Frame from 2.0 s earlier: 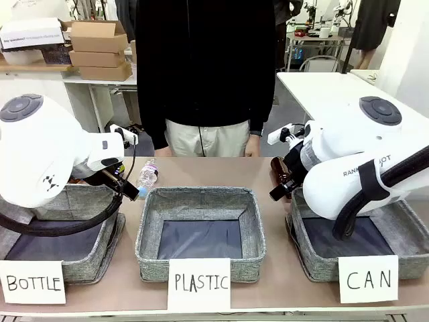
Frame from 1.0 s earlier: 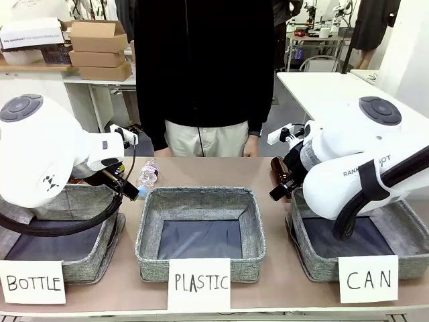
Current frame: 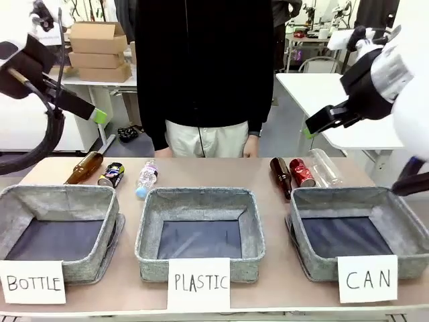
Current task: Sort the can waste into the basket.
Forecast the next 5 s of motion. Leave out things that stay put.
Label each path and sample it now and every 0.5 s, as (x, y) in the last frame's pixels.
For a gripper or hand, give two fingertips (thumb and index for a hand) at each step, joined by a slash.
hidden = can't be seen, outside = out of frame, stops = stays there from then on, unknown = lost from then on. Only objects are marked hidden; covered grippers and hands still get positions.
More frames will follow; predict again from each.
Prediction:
large clear plastic bottle: (326, 170) (326, 170) (326, 170) (274, 116) (223, 62) (202, 15) (210, 21) (227, 106) (203, 189) (203, 234) (204, 232)
hand on the left: (170, 165)/(164, 174) (170, 164)/(164, 173) (170, 164)/(163, 173) (170, 164)/(163, 173) (170, 164)/(163, 173) (170, 164)/(163, 173) (170, 165)/(164, 174) (170, 166)/(164, 174) (169, 164)/(162, 173) (164, 161)/(158, 170) (160, 164)/(153, 172)
hand on the right: (245, 158)/(249, 165) (245, 154)/(249, 159) (319, 146)/(337, 152) (268, 103)/(281, 112) (218, 60)/(226, 72) (203, 15)/(214, 13) (207, 23)/(223, 21) (226, 104)/(241, 98) (211, 169)/(230, 189) (209, 185)/(222, 207) (228, 128)/(225, 134)
robot's left gripper: (102, 118)/(77, 101) (42, 106)/(28, 120) (12, 101)/outside (15, 98)/(2, 129) (35, 107)/(15, 128) (97, 142)/(70, 140) (95, 135)/(68, 133) (117, 165)/(92, 160) (128, 178)/(104, 172) (127, 181)/(106, 177) (124, 180)/(109, 177)
robot's right gripper: (344, 124)/(309, 132) (382, 112)/(370, 86) (392, 115)/(399, 73) (396, 115)/(398, 76) stops

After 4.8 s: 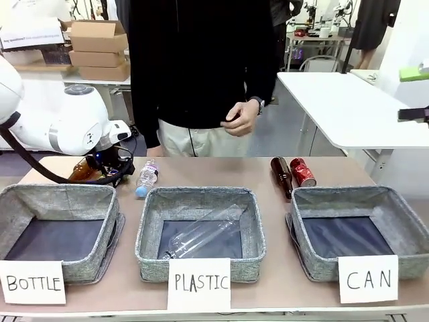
black and yellow can: (111, 174) (111, 174) (101, 150) (66, 103) (16, 89) (24, 94) (220, 142) (305, 159) (321, 173) (363, 200) (362, 224)
dark brown glass bottle: (282, 176) (282, 176) (282, 176) (282, 176) (282, 176) (273, 175) hidden hidden (211, 46) (208, 44) (199, 44)
hand on the left: (162, 163)/(156, 172) (157, 165)/(150, 173) (154, 166)/(147, 174) (159, 165)/(153, 174) (166, 165)/(160, 174) (166, 164)/(159, 173) outside outside (196, 82)/(200, 90) (209, 50)/(209, 56) (207, 51)/(203, 57)
hand on the right: (227, 119)/(221, 124) (230, 142)/(230, 148) (232, 157)/(236, 163) (232, 153)/(235, 158) (254, 154)/(266, 157) (260, 171)/(280, 172) outside outside (210, 44)/(218, 42) (216, 45)/(222, 51) outside
robot's left gripper: (117, 180)/(117, 180) (119, 179)/(115, 178) (120, 170)/(107, 168) (92, 101)/(79, 103) (23, 107)/(12, 107) (32, 112)/(22, 111) (230, 139)/(222, 127) (340, 185)/(331, 164) (336, 184)/(329, 164) (397, 221)/(394, 202) (390, 229)/(389, 208)
robot's right gripper: (397, 116)/(399, 77) (397, 116)/(399, 77) (397, 116)/(399, 77) (397, 116)/(399, 77) (397, 116)/(399, 77) (399, 116)/(400, 77) outside outside outside outside outside

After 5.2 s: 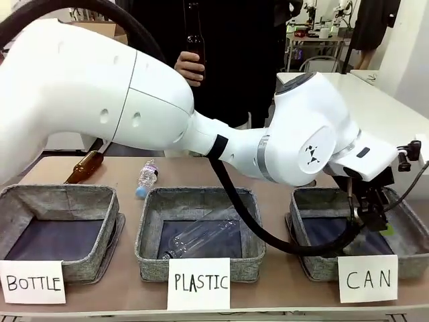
black and yellow can: (355, 236) (347, 235) stops
dark brown glass bottle: (194, 44) (193, 45) (192, 46) (188, 47) (175, 62) (119, 144) (59, 235) (69, 237) stops
hand on the left: (203, 53)/(199, 58) (202, 53)/(198, 58) outside (195, 57)/(190, 60) (185, 68)/(174, 72) (134, 136)/(106, 140) (82, 216)/(51, 213) (109, 166)/(86, 164) (156, 164)/(148, 172) (155, 164)/(147, 173) (158, 159)/(151, 166)
hand on the right: outside outside (244, 160)/(249, 166) (242, 160)/(247, 166) (241, 159)/(246, 166) (242, 157)/(246, 162) (243, 154)/(246, 157) (240, 154)/(243, 158) (234, 154)/(238, 158) (231, 154)/(235, 158) (230, 155)/(234, 160)
robot's left gripper: (391, 233)/(389, 206) (389, 231)/(386, 198) (323, 180)/(317, 155) (153, 103)/(148, 99) (34, 123)/(35, 144) (40, 124)/(40, 146) stops
robot's right gripper: outside outside outside outside outside outside outside outside outside/(404, 105) (398, 120)/(363, 124) (327, 144)/(302, 146)

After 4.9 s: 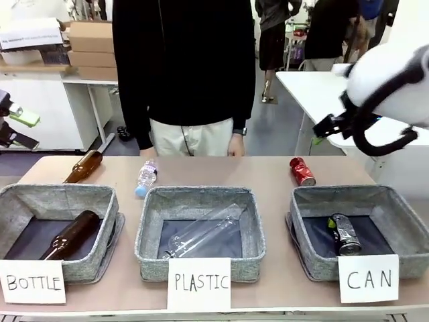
black and yellow can: (344, 235) (344, 235) (344, 235) (344, 235) (344, 235) (344, 235) (344, 235) (344, 235) (344, 235) (334, 234) (330, 236)
small water bottle with blue cap: (147, 178) (147, 178) (161, 147) (187, 39) (183, 49) (173, 151) (165, 233) (163, 236) stops
red can: (302, 172) (302, 172) (303, 173) (304, 173) (305, 171) (308, 158) (323, 151) (376, 170) (376, 196) (379, 225) (359, 236)
hand on the left: (157, 162)/(150, 171) (161, 144)/(157, 147) (172, 147)/(150, 149) (198, 48)/(180, 39) (195, 55)/(177, 47) (187, 144)/(169, 149) (180, 199)/(166, 213) (176, 142)/(172, 149) (156, 166)/(149, 174) (119, 162)/(101, 165) (97, 173)/(71, 170)
hand on the right: (229, 155)/(233, 160) (235, 156)/(239, 162) (237, 157)/(241, 163) (238, 158)/(242, 164) (240, 158)/(244, 164) (242, 157)/(245, 163) (242, 156)/(245, 162) (235, 157)/(239, 163) (232, 156)/(236, 162) (232, 157)/(236, 163) (235, 158)/(239, 164)
robot's right gripper: (343, 139)/(315, 141) (316, 155)/(292, 158) (317, 176)/(292, 179) (308, 178)/(294, 179) (307, 179)/(293, 179) (306, 179)/(294, 179) (317, 143)/(305, 144) (380, 179)/(372, 181) (378, 201)/(372, 206) (381, 197)/(372, 204) (379, 183)/(366, 188)

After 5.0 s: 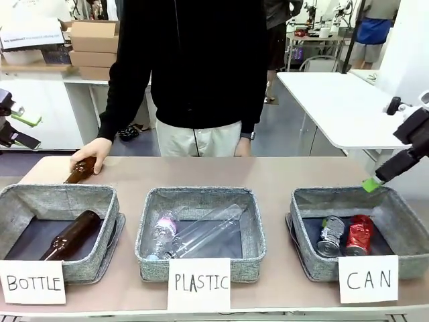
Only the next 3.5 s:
amber glass bottle: (82, 169) (172, 107) (182, 38) (133, 109) (85, 180) (46, 237) stops
hand on the left: (97, 173)/(71, 170) (184, 109)/(169, 106) (196, 47)/(179, 44) (143, 109)/(123, 110) (89, 171)/(68, 176) (69, 204)/(51, 212) (158, 143)/(156, 149) (152, 166)/(145, 174)
robot's right gripper: (379, 183)/(366, 188) (376, 138)/(378, 110) (380, 104)/(403, 59) (387, 102)/(410, 55) stops

